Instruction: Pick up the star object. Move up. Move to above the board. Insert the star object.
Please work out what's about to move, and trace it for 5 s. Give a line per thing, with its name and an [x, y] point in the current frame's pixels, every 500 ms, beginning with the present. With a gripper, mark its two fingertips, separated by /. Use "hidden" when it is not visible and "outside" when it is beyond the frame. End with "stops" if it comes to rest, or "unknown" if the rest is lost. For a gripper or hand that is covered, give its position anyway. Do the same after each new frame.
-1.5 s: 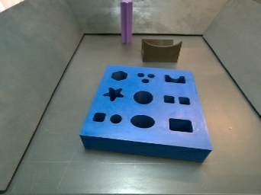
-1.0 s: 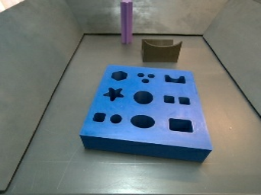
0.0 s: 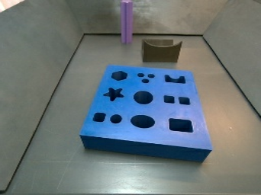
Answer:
purple star-shaped peg: [127, 22] [127, 22] [128, 22] [128, 22] [127, 20] [127, 17] [130, 11] [133, 5] [134, 0] [131, 0] [127, 0]
gripper: outside [140, 2]/[117, 2] [135, 11]/[122, 12] [133, 11]/[124, 11] [132, 8]/[123, 9] [131, 3]/[122, 4] outside outside outside outside outside

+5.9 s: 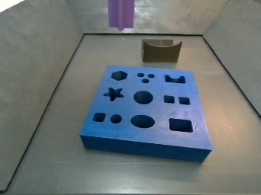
purple star-shaped peg: [121, 0] [117, 3] [126, 23] [128, 39] [120, 50] [111, 60] [114, 62] [116, 61] [117, 61] [116, 64] [115, 68]
gripper: outside outside outside [145, 10]/[123, 9] [130, 31]/[110, 30] [123, 39]/[103, 38] [124, 41]/[105, 41] [129, 40]/[109, 40] [130, 40]/[111, 39] [127, 49]/[108, 48] [127, 52]/[109, 52]

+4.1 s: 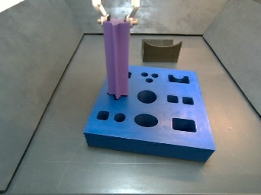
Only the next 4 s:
purple star-shaped peg: [117, 61] [116, 65] [114, 69] [113, 72] [111, 74] [111, 76] [112, 77] [113, 77] [113, 79]
blue board with shaped holes: [148, 106] [148, 104] [147, 102] [146, 101] [144, 102] [144, 103] [144, 103] [145, 102] [146, 105]
gripper: [130, 40]/[111, 40] [126, 51]/[108, 50] [127, 52]/[110, 52] [123, 57]/[106, 57] [121, 59]/[104, 59] [120, 61]/[103, 60] [122, 62]/[105, 61] stops

